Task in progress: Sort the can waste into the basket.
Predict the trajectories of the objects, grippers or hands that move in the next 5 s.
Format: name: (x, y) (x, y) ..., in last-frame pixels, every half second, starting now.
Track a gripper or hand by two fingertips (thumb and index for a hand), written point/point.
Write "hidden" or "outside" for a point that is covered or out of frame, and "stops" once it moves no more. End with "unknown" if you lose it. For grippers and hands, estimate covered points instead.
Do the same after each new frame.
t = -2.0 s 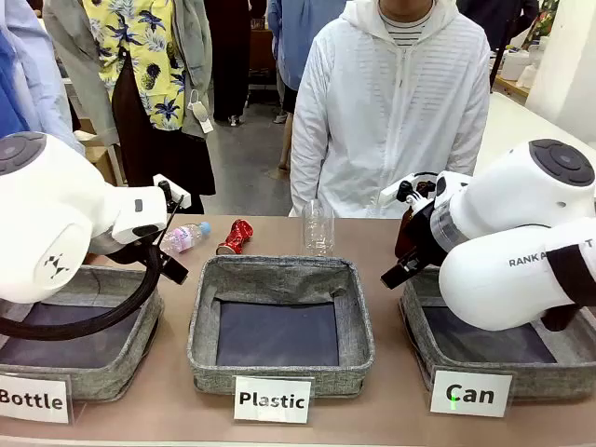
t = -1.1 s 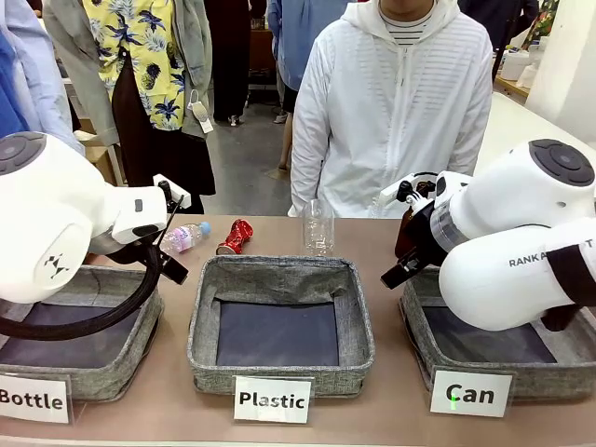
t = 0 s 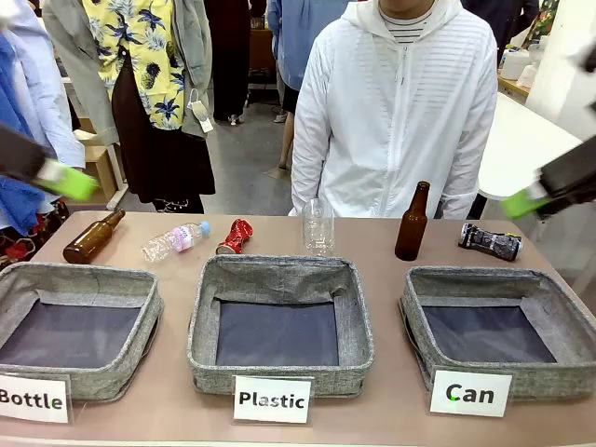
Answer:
brown glass bottle: (93, 237) (93, 237) (93, 237) (92, 233) (86, 213) (80, 210) (77, 272) (103, 332) (105, 337) stops
hand on the left: outside (319, 193)/(312, 198) (209, 205)/(195, 207) (119, 213)/(98, 211) (109, 209)/(85, 201) (102, 214)/(71, 202) (111, 260)/(64, 255) (127, 306)/(92, 311) (133, 274)/(114, 281) (188, 207)/(179, 215) (269, 186)/(266, 192)
robot's left gripper: (92, 193)/(69, 188) outside outside outside outside outside outside outside outside outside outside
robot's right gripper: (530, 214)/(501, 211) outside outside outside (585, 222)/(556, 194) (568, 238)/(526, 227) (558, 234)/(518, 226) (514, 223)/(488, 230) (510, 220)/(490, 230) (493, 211)/(485, 229) (485, 225)/(483, 246)

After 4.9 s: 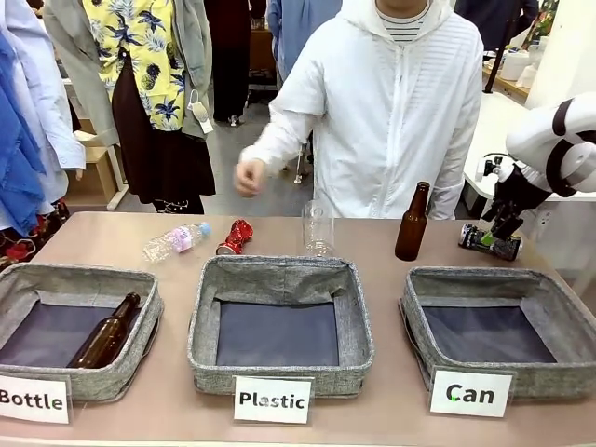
brown glass bottle: (413, 223) (413, 223) (412, 220) (410, 210) (407, 200) (385, 172) (346, 140) (332, 188) (309, 250) (181, 232) (81, 277)
crushed black can: (490, 242) (490, 242) (495, 240) (509, 235) (523, 229) (540, 224) (555, 226) (544, 262) (549, 267) (488, 325) (476, 337)
hand on the left: (255, 189)/(250, 195) (326, 172)/(330, 181) (375, 162)/(384, 174) (391, 165)/(399, 175) (406, 169)/(413, 177) (396, 149)/(400, 155) (359, 109)/(360, 116) (354, 154)/(350, 166) (328, 228)/(326, 240) (187, 220)/(181, 221) (74, 284)/(63, 281)
robot's right gripper: (486, 222)/(484, 243) (478, 235)/(478, 256) (475, 242)/(476, 257) (481, 248)/(481, 250) (508, 241)/(508, 242) (521, 234)/(521, 234) (538, 253)/(538, 253) (523, 288)/(533, 300) (524, 279)/(545, 303) (520, 270)/(551, 303) (514, 261)/(548, 295)

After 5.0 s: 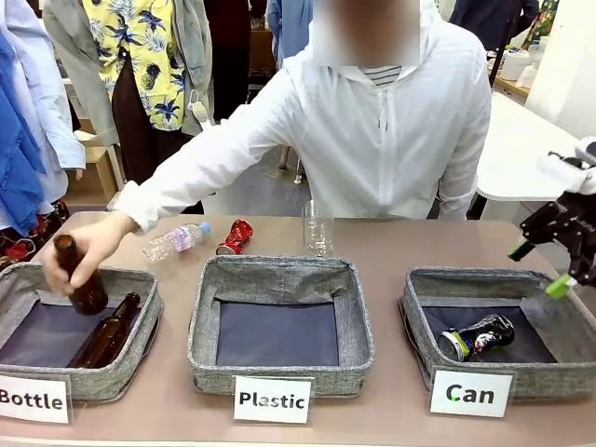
brown glass bottle: (81, 277) (78, 312) (77, 332) stops
small plastic bottle with pink label and blue cap: (176, 241) (176, 241) (176, 241) (176, 241) (176, 241) (176, 241) (176, 241) (176, 241) (175, 242) (187, 227) (202, 208)
hand on the left: (74, 284)/(63, 281) (71, 327)/(43, 321) (77, 296)/(49, 295) (129, 231)/(119, 233) (234, 195)/(232, 198) (288, 183)/(289, 187) (288, 185)/(290, 190) (230, 205)/(202, 203) (201, 239)/(169, 229) (212, 234)/(173, 220) (230, 218)/(183, 201)
robot's left gripper: outside outside outside outside (15, 224)/(27, 294) (1, 217)/(18, 288) (7, 215)/(22, 285) (144, 158)/(111, 199) (216, 189)/(170, 214) (55, 157)/(40, 207) (8, 192)/(1, 245)
robot's right gripper: (514, 261)/(548, 295) (520, 205)/(551, 202) (537, 174)/(570, 143) (534, 181)/(568, 156) stops

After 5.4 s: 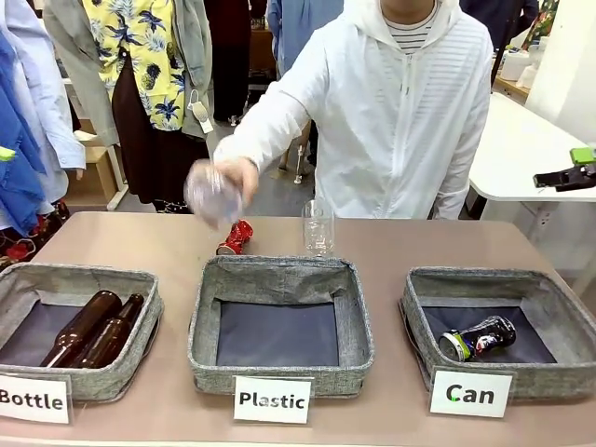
small plastic bottle with pink label and blue cap: (213, 193) (238, 283) (263, 337) (277, 336) stops
large clear plastic bottle: (319, 232) (319, 232) (319, 232) (319, 232) (319, 232) (318, 232) (316, 232) (315, 240) (324, 275) (333, 310) (335, 319)
hand on the left: (245, 205)/(191, 186) (250, 260)/(200, 262) (269, 249)/(235, 259) (310, 185)/(303, 191) (340, 178)/(340, 183) (346, 185)/(343, 190) (330, 200)/(324, 205) (305, 223)/(298, 228) outside outside outside
hand on the right: outside outside outside outside (397, 187)/(391, 199) (351, 201)/(361, 224) (302, 219)/(331, 251) (298, 232)/(332, 259) (302, 263)/(347, 289) (306, 294)/(362, 319) (338, 264)/(378, 285)
robot's left gripper: outside outside outside (97, 169)/(74, 218) (225, 194)/(179, 218) (235, 201)/(188, 221) (261, 194)/(225, 215) (250, 176)/(213, 200) (153, 191)/(132, 225) (126, 205)/(107, 239) outside

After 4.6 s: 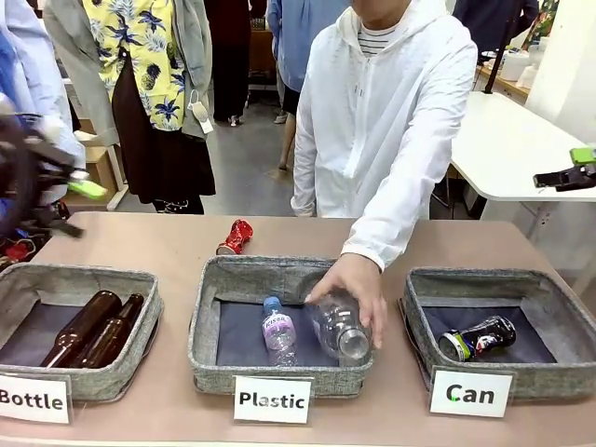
hand on the right: (306, 300)/(365, 325) (346, 256)/(382, 275) (386, 211)/(398, 224) outside outside outside outside outside outside outside outside
robot's left gripper: (101, 197)/(85, 235) (7, 224)/(9, 270) (182, 178)/(152, 215) (266, 195)/(225, 216) (283, 217)/(241, 228) (262, 235)/(220, 232) (245, 239)/(207, 226) (245, 241)/(207, 227) (249, 237)/(216, 225) (253, 236)/(221, 230) (257, 246)/(225, 243)

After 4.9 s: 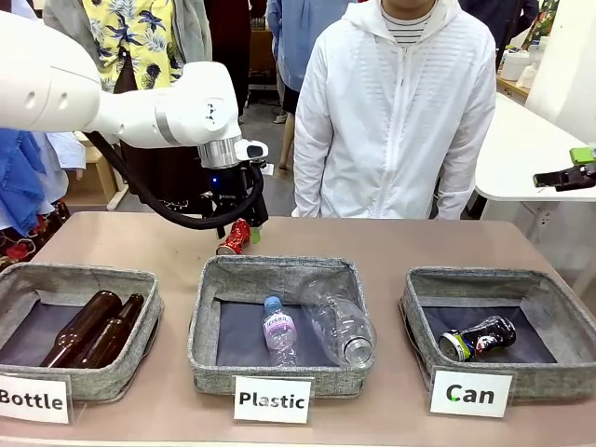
crushed red can: (234, 239) (235, 240) (235, 240) (235, 239) (235, 239) (235, 239) (235, 239) (235, 239) (235, 240) (233, 239) (223, 217)
robot's left gripper: (257, 244)/(224, 240) (261, 247)/(227, 244) (255, 247)/(219, 243) (243, 250)/(207, 243) (239, 248)/(204, 240) (250, 237)/(217, 229) (247, 243)/(214, 235) (248, 247)/(217, 240) (244, 253)/(230, 251) (238, 252)/(235, 251) (237, 246)/(236, 246)

